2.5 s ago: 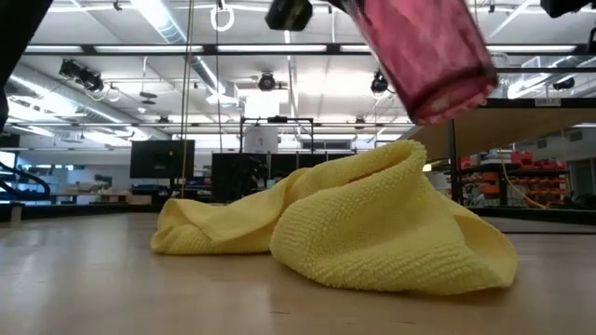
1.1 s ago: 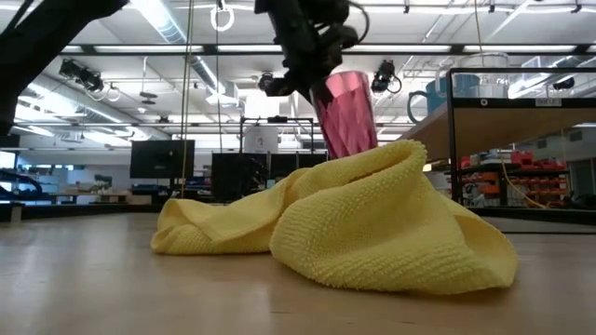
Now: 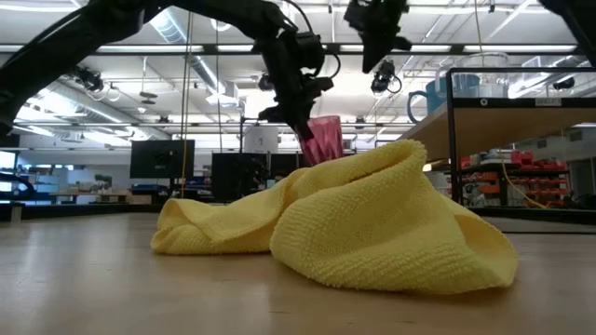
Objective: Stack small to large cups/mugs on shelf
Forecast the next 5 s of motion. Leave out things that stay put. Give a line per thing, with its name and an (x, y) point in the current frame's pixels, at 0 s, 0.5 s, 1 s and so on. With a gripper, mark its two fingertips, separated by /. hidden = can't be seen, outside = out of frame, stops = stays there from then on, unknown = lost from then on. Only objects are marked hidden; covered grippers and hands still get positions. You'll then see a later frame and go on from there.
pink translucent cup: (327, 156) (334, 166) (339, 171) (343, 173) (349, 174) stops
robot's left gripper: (308, 140)/(308, 140) (313, 155)/(314, 155) (320, 156)/(324, 154) (323, 153)/(328, 151) (321, 126)/(327, 122) (278, 92)/(283, 89) (240, 74)/(244, 73) (234, 66)/(237, 65) (235, 66)/(237, 65) stops
robot's right gripper: (366, 71)/(366, 71) (370, 77)/(370, 78) (372, 74)/(372, 75) (372, 75)/(374, 76) (372, 76)/(374, 77) (366, 97)/(369, 99) (360, 117)/(367, 120) (356, 134)/(362, 136) (356, 136)/(361, 137) (363, 153)/(368, 154) (357, 153)/(361, 154)

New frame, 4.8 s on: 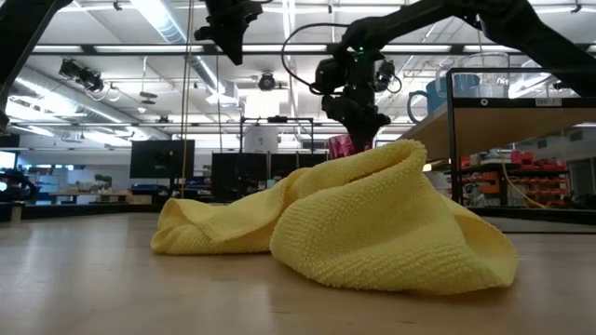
pink translucent cup: (349, 174) (348, 173) (351, 154) (376, 121) (401, 88) (418, 77) (428, 81) (434, 88) (436, 94) (435, 97) (434, 99)
robot's left gripper: (238, 65)/(240, 65) (239, 65)/(241, 65) (242, 65)/(243, 64) (245, 64)/(245, 64) (245, 64)/(245, 63) (245, 64)/(246, 63) (247, 65)/(248, 65) stops
robot's right gripper: (357, 153)/(363, 154) (358, 153)/(359, 153) (361, 133)/(362, 133) (384, 82)/(384, 82) (424, 62)/(424, 62) (444, 65)/(444, 65) (449, 64)/(449, 64) (456, 70)/(457, 70) (459, 79)/(460, 79) (454, 83)/(456, 84) (448, 83)/(452, 84)

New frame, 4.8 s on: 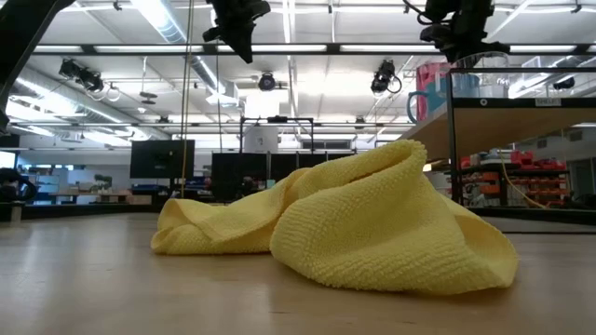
robot's left gripper: (250, 63)/(251, 63) (251, 63)/(251, 63) (251, 63)/(252, 63) (250, 63)/(252, 62) (250, 63)/(252, 62) (251, 63)/(252, 63) (252, 62)/(254, 61) (280, 28)/(282, 25) outside outside outside
robot's right gripper: (451, 83)/(455, 84) (444, 82)/(449, 84) (440, 82)/(446, 83) (438, 81)/(445, 83) (435, 69)/(441, 71) (438, 20)/(444, 24) outside outside outside outside outside

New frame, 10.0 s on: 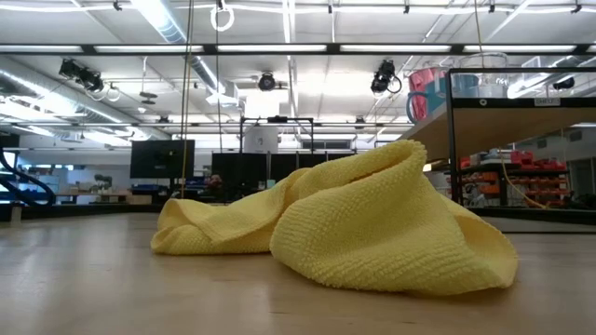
robot's right gripper: outside outside outside outside outside (469, 20)/(469, 27) (468, 26)/(469, 32) (481, 21)/(484, 25) (501, 3)/(505, 7) (486, 34)/(492, 36) (491, 21)/(497, 23)

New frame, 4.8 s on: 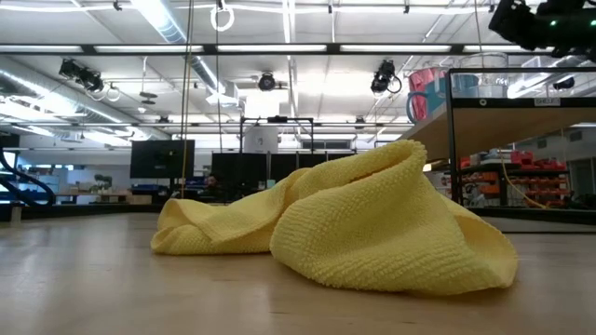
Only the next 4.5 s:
robot's right gripper: (493, 27)/(499, 29) (490, 21)/(496, 24) (510, 17)/(516, 20) (495, 50)/(501, 54) (491, 83)/(498, 86) (488, 96)/(495, 99) (488, 109)/(495, 111) (490, 121)/(497, 123) (491, 123)/(498, 124) (493, 130)/(500, 131)

